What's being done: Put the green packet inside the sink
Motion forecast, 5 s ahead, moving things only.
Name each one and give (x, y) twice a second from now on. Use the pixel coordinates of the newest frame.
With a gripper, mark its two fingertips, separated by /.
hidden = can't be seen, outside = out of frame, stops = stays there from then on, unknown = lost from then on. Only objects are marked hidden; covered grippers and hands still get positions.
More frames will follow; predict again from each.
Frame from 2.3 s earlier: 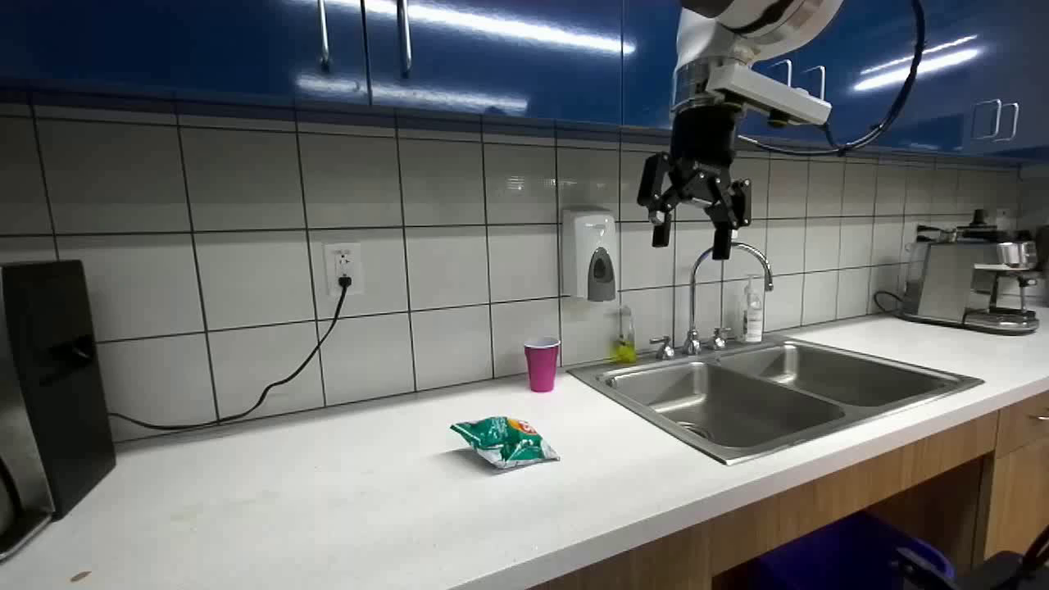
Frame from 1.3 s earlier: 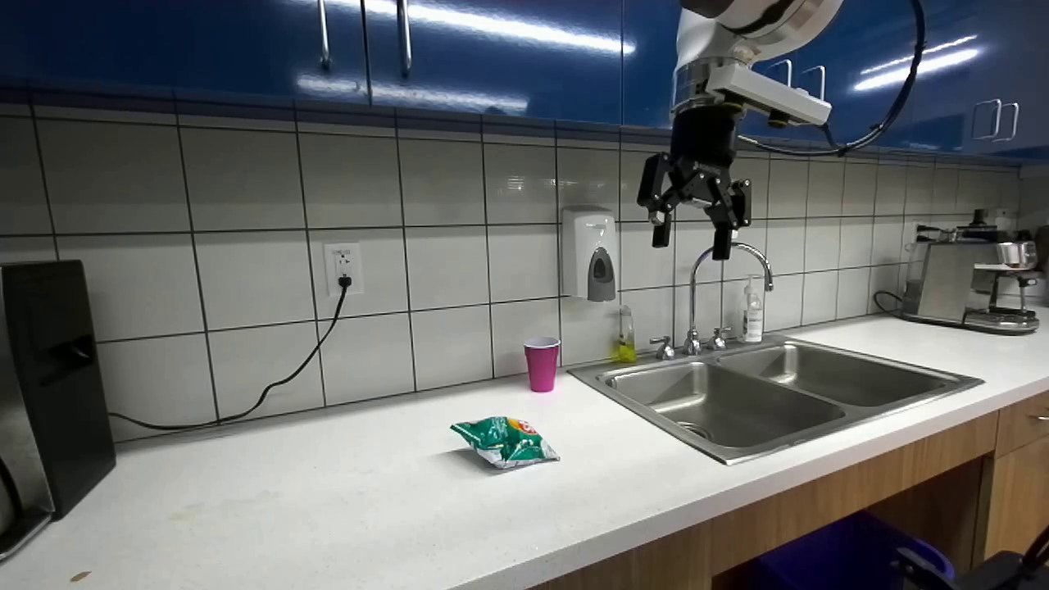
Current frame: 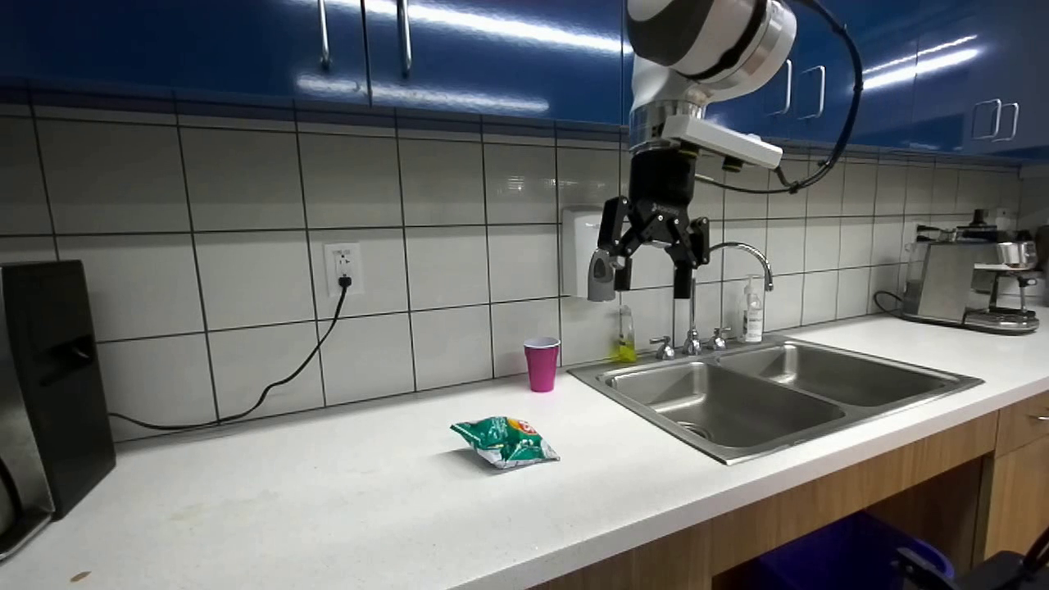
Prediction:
green snack packet: (505, 442) (505, 442) (505, 442) (505, 442) (505, 442) (505, 442) (505, 442) (502, 442) (499, 439) (498, 420) (511, 386)
gripper: (678, 298)/(626, 292) (630, 341)/(579, 337) (594, 380)/(547, 381) (550, 406)/(503, 410) (526, 416)/(482, 423) (523, 418)/(482, 426) (532, 418)/(493, 427) (528, 430)/(502, 437) (516, 430)/(513, 431) (511, 418)/(509, 418) (522, 380)/(520, 380)

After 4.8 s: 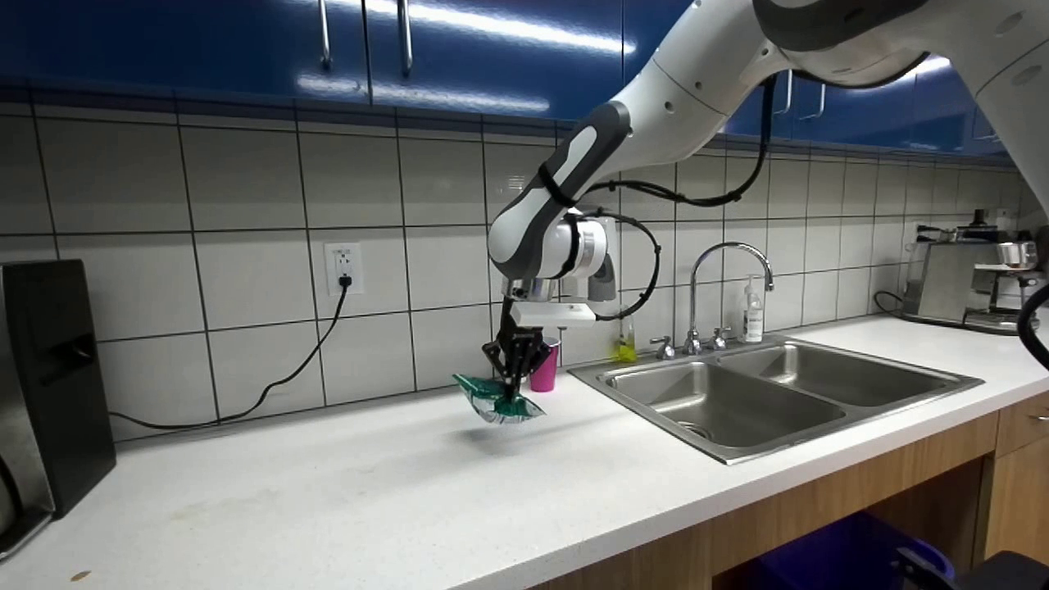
green snack packet: (498, 400) (529, 365) (571, 356) (614, 350) (650, 350) (667, 364) (684, 379) (693, 387) (691, 391) (695, 399) (710, 406)
gripper: (512, 395)/(511, 395) (543, 360)/(541, 360) (585, 330)/(583, 330) (635, 327)/(633, 327) (671, 345)/(668, 346) (691, 365)/(689, 365) (703, 380)/(701, 380) (707, 383)/(704, 384) (706, 385)/(704, 385) (700, 394)/(698, 395) (722, 389)/(720, 389)

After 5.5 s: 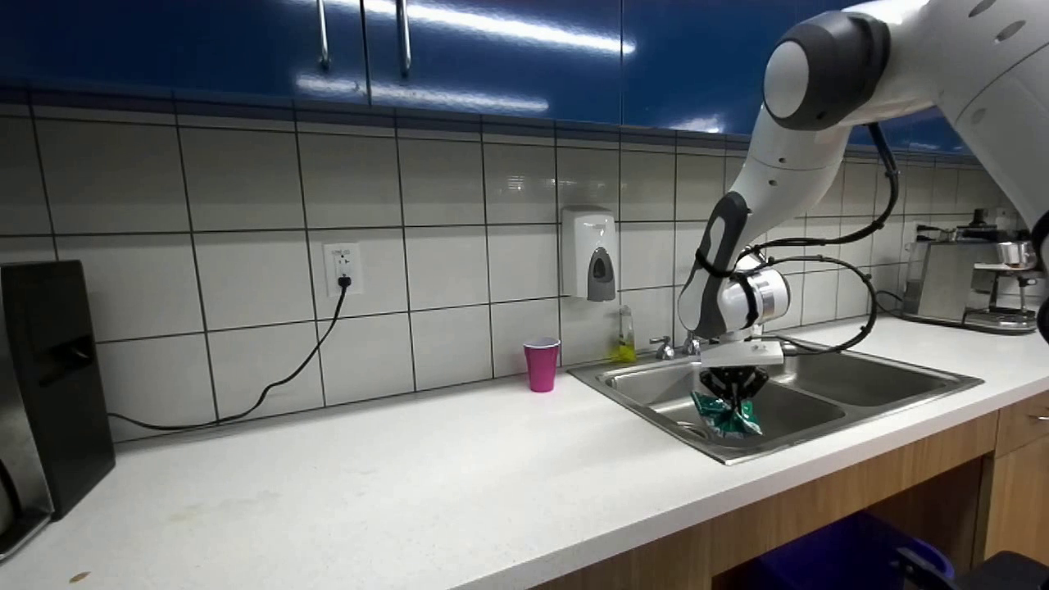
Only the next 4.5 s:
green snack packet: (726, 415) (728, 430) stops
gripper: (738, 412)/(736, 412) (743, 432)/(741, 432) (743, 441)/(741, 442) (749, 437)/(731, 438) (743, 415)/(703, 417) (738, 398)/(696, 402) (744, 386)/(702, 391) (759, 383)/(715, 388) (773, 376)/(728, 381) (788, 370)/(740, 373)

